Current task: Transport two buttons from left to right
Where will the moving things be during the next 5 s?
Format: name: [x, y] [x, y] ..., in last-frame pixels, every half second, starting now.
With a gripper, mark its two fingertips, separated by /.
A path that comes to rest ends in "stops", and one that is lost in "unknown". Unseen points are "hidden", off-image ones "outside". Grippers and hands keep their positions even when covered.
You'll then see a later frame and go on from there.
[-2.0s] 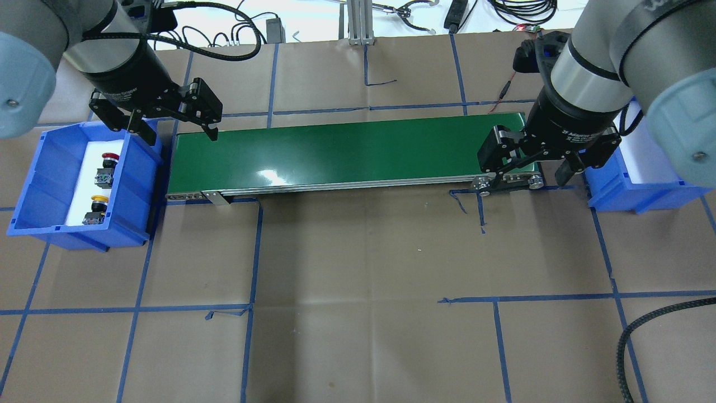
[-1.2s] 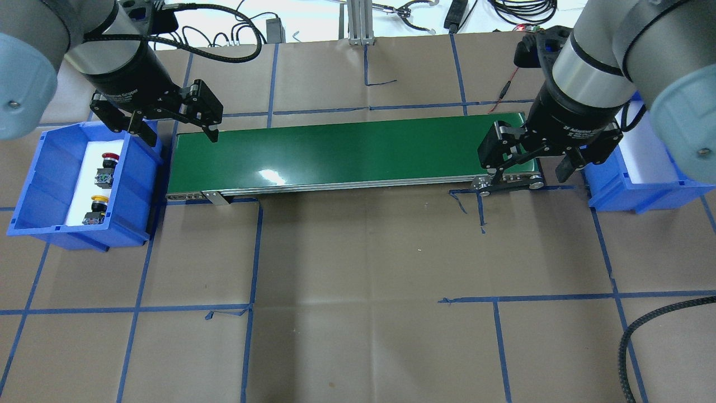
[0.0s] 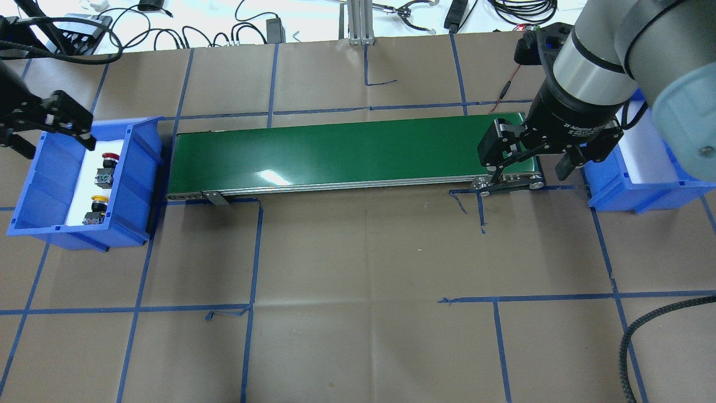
yellow push button: [96, 209] [96, 209] [96, 209] [96, 209] [96, 209] [96, 209] [96, 209] [96, 209] [93, 209] [74, 197] [48, 171]
robot's left gripper: [37, 153]/[93, 145] outside/[17, 170] outside/[37, 180] [29, 195]/[73, 189] [52, 196]/[93, 193] [68, 197]/[106, 195] [80, 206]/[117, 204] [86, 214]/[119, 212] [91, 213]/[108, 212] [73, 197]/[91, 196] [39, 169]/[58, 167]
robot's right gripper: [495, 176]/[557, 174] [495, 175]/[557, 174] [496, 172]/[558, 170] [496, 171]/[559, 169] [495, 173]/[558, 171] [494, 173]/[557, 172] [495, 170]/[558, 169] [495, 168]/[558, 167] [494, 160]/[557, 159] [492, 154]/[555, 153] [490, 152]/[553, 151]

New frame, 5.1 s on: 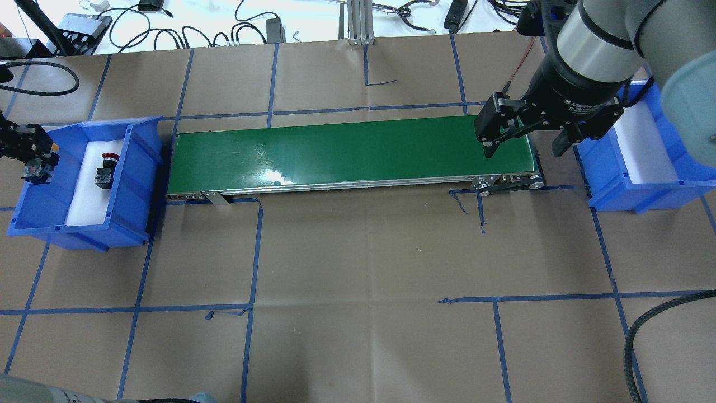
yellow push button: [41, 165] [62, 148] [111, 130] [213, 154] [221, 155] [230, 156] [242, 155] [251, 154] [261, 154] [268, 153] [279, 152]
robot's left gripper: [35, 163]/[54, 161] [84, 133]/[103, 133] [175, 124]/[194, 123] [207, 148]/[225, 148] [204, 148]/[226, 147] [172, 116]/[215, 113] [145, 93]/[193, 90] [92, 100]/[138, 95] [37, 125]/[82, 120] [37, 147]/[79, 144] [60, 160]/[99, 157]

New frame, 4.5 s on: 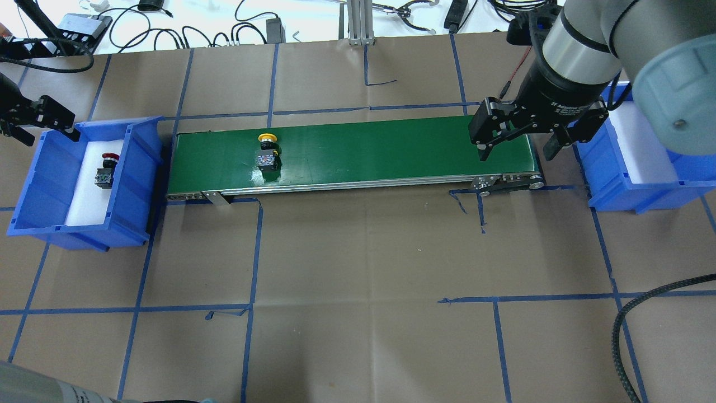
yellow push button: [268, 153] [279, 152] [290, 152] [299, 151] [308, 150] [321, 150] [331, 149] [337, 148] [350, 147] [362, 147] [373, 146]
red push button: [107, 170] [107, 170] [107, 170] [107, 170] [107, 170] [90, 159] [64, 141] [58, 134] [147, 124] [189, 139] [196, 147]
robot's left gripper: [38, 148]/[79, 144] [61, 161]/[99, 157] [81, 175]/[118, 171] [87, 176]/[122, 173] [93, 172]/[115, 170] [85, 159]/[102, 158] [52, 142]/[71, 141] [66, 128]/[86, 126] [153, 126]/[173, 123] [182, 145]/[201, 142] [191, 150]/[209, 148]
robot's right gripper: [484, 155]/[545, 154] [485, 155]/[545, 154] [484, 154]/[544, 154] [484, 153]/[544, 153] [484, 153]/[544, 153] [484, 153]/[544, 152] [484, 152]/[544, 152] [484, 152]/[544, 152] [484, 152]/[544, 152] [483, 156]/[542, 155] [472, 142]/[526, 141]

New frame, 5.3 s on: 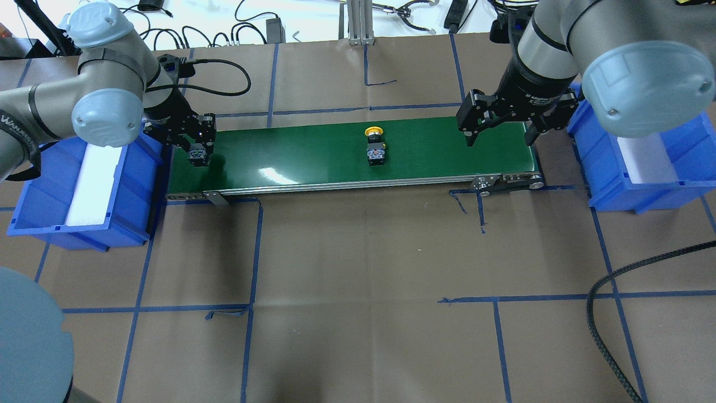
yellow push button: [376, 146] [390, 145] [399, 144] [409, 143] [420, 143] [431, 142] [442, 141] [447, 141] [462, 140] [467, 140] [508, 126]
red push button: [198, 149] [205, 152] [214, 153] [223, 153] [234, 152] [245, 151] [256, 151] [261, 150] [275, 150] [281, 149] [294, 148]
robot's left gripper: [193, 151]/[210, 149] [192, 152]/[212, 150] [177, 145]/[216, 142] [162, 135]/[206, 130] [160, 142]/[211, 134] [168, 150]/[222, 143] [167, 146]/[221, 139] [162, 146]/[217, 139] stops
robot's right gripper: [469, 137]/[522, 137] [466, 133]/[517, 133] [462, 131]/[511, 130] [452, 124]/[498, 124] [440, 120]/[483, 121] [434, 119]/[475, 123] [436, 129]/[476, 133] [444, 138]/[483, 140] [446, 141]/[485, 142] [469, 141]/[487, 140] [515, 123]/[536, 124]

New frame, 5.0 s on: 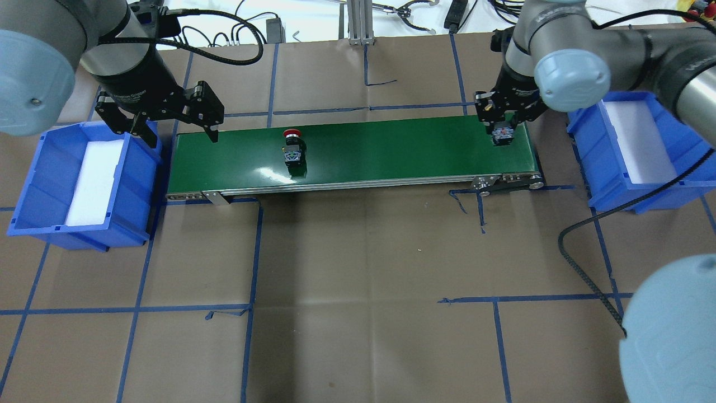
yellow push button: [501, 127] [613, 112] [659, 109] [655, 130] [647, 150] [639, 160] stops
red push button: [293, 148] [303, 148] [315, 147] [325, 146] [335, 145] [345, 144] [356, 144] [366, 143] [377, 142] [389, 142] [402, 141]
robot's right gripper: [510, 125]/[530, 125] [624, 106]/[646, 106] [651, 109]/[673, 108] [642, 136]/[662, 135] [633, 155]/[652, 155] [629, 166]/[648, 166] [630, 169]/[649, 169] [632, 158]/[663, 158] [644, 139]/[680, 138] [639, 90]/[693, 86] [545, 99]/[598, 103]

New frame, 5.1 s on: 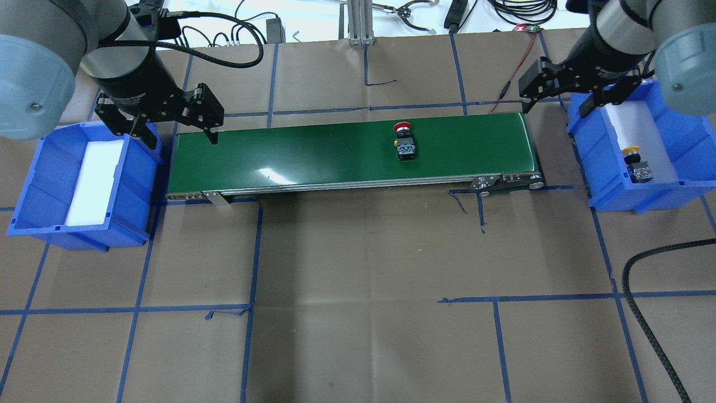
red push button: [405, 141] [413, 140] [420, 140] [435, 139] [441, 139] [454, 138] [463, 137] [475, 137] [483, 133] [520, 113] [579, 104]
robot's right gripper: [527, 108]/[580, 112] [483, 122]/[535, 120] [475, 124]/[523, 121] [470, 126]/[515, 124] [466, 125]/[510, 123] [462, 120]/[504, 122] [451, 125]/[492, 128] [455, 137]/[489, 139] [475, 139]/[495, 139] [507, 113]/[528, 111] [603, 83]/[626, 81]

